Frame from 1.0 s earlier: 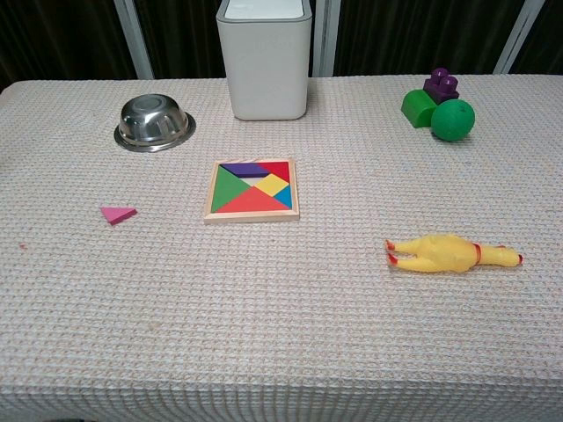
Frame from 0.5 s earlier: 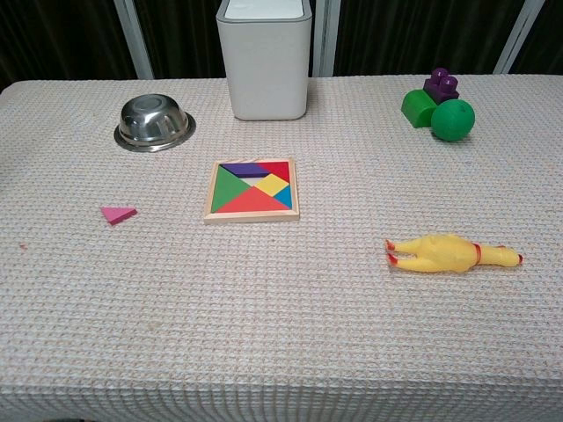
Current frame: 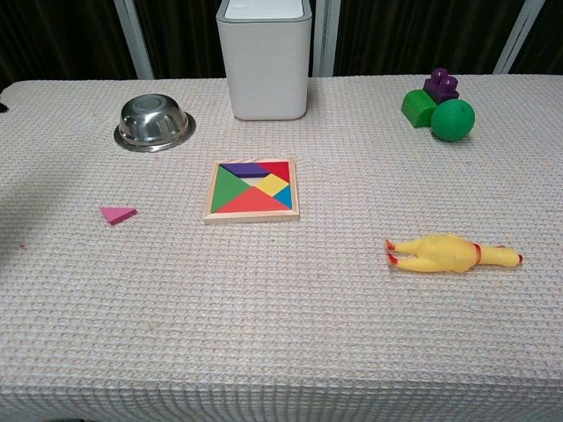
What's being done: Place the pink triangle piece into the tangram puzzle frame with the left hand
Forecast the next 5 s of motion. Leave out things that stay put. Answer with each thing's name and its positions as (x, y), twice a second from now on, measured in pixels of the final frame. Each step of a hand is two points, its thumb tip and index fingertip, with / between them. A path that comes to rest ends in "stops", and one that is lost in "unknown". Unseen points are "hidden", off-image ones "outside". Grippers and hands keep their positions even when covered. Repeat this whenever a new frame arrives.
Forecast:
pink triangle piece: (117, 215) (117, 215) (117, 215) (117, 215) (117, 215) (117, 215) (118, 215) (118, 214) (119, 213) (125, 208) (150, 195)
left robot hand: outside (80, 251)/(131, 163) (103, 238)/(140, 178) (106, 227)/(131, 195) (107, 229)/(128, 202) (111, 230)/(130, 205) (111, 229)/(127, 206) (112, 227)/(126, 206) (114, 225)/(126, 204) (120, 219)/(132, 200) (145, 206)/(157, 187)

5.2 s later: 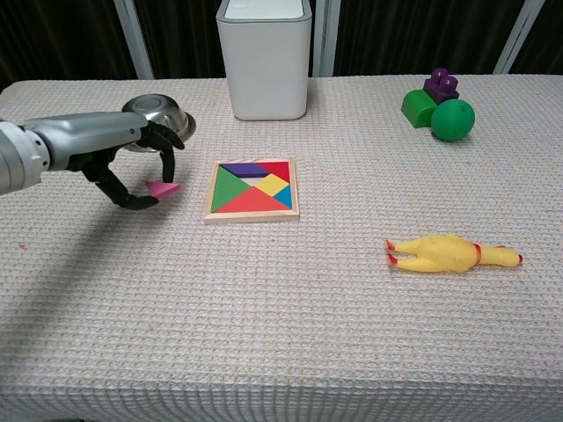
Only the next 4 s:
pink triangle piece: (162, 189) (210, 182) (236, 178) (247, 176) (249, 174) (252, 172) (254, 174) (253, 177) (252, 178)
left robot hand: (157, 200)/(168, 181) (207, 193)/(216, 175) (233, 188)/(241, 171) (246, 187)/(251, 169) (249, 186)/(252, 168) (253, 183)/(255, 166) (255, 183)/(261, 163) (252, 174)/(265, 149) (180, 159)/(202, 107)

